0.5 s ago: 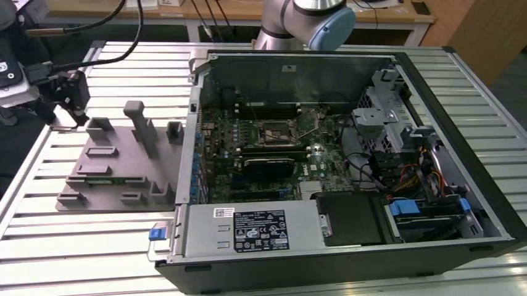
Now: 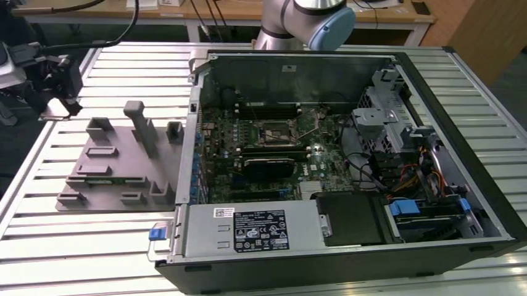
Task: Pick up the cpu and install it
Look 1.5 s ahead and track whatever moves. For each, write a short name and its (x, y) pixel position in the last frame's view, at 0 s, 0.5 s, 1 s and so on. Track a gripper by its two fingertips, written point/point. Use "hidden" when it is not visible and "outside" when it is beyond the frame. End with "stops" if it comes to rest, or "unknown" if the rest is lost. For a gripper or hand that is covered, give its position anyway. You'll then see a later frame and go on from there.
silver CPU chip: (55, 109) (50, 103) (43, 94) (35, 85)
gripper: (82, 119)/(55, 118) (76, 112)/(49, 111) (72, 105)/(44, 104) (65, 95)/(35, 94)

